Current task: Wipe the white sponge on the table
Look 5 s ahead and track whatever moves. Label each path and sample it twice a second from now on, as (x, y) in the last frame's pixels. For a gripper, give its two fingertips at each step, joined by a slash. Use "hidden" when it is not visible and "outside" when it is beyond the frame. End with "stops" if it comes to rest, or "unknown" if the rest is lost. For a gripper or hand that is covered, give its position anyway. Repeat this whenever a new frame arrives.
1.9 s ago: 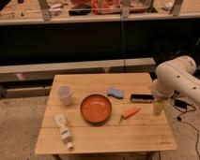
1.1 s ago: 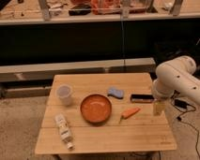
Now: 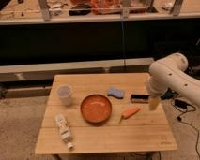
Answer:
robot's right gripper: (150, 111)/(145, 90) (145, 106)/(139, 85) (139, 103)/(132, 83) (134, 102)/(126, 82) (131, 102)/(122, 83) (128, 101)/(120, 83) (126, 101)/(117, 85) (125, 102)/(115, 85) (124, 102)/(114, 86) (123, 102)/(112, 87) (123, 102)/(112, 88)

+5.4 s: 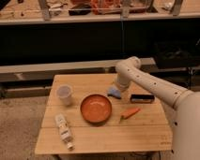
robot's right gripper: (122, 102)/(112, 87) (122, 102)/(112, 87) (121, 102)/(112, 87) (121, 101)/(112, 86) (120, 101)/(112, 86) (120, 100)/(111, 86) (120, 101)/(112, 87) (120, 101)/(112, 87) (120, 102)/(112, 88) (118, 101)/(112, 90) (116, 97)/(114, 95)

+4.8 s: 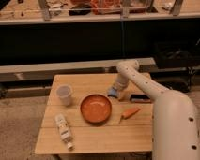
blue sponge: (116, 93) (114, 94) (113, 96) (112, 97) (112, 98) (112, 100) (112, 101) (111, 101) (111, 102) stops
orange-brown bowl: (96, 109) (96, 109) (96, 109) (96, 109) (96, 110) (95, 111) (95, 112) (94, 112) (93, 113) (92, 113) (92, 114)
robot's right gripper: (117, 98)/(114, 93) (115, 97)/(115, 97) (114, 99)/(113, 98) (113, 100)/(113, 99) (113, 101)/(112, 101) (113, 103)/(112, 102) (113, 103)/(112, 102) (112, 104)/(112, 103) (112, 104)/(111, 104) stops

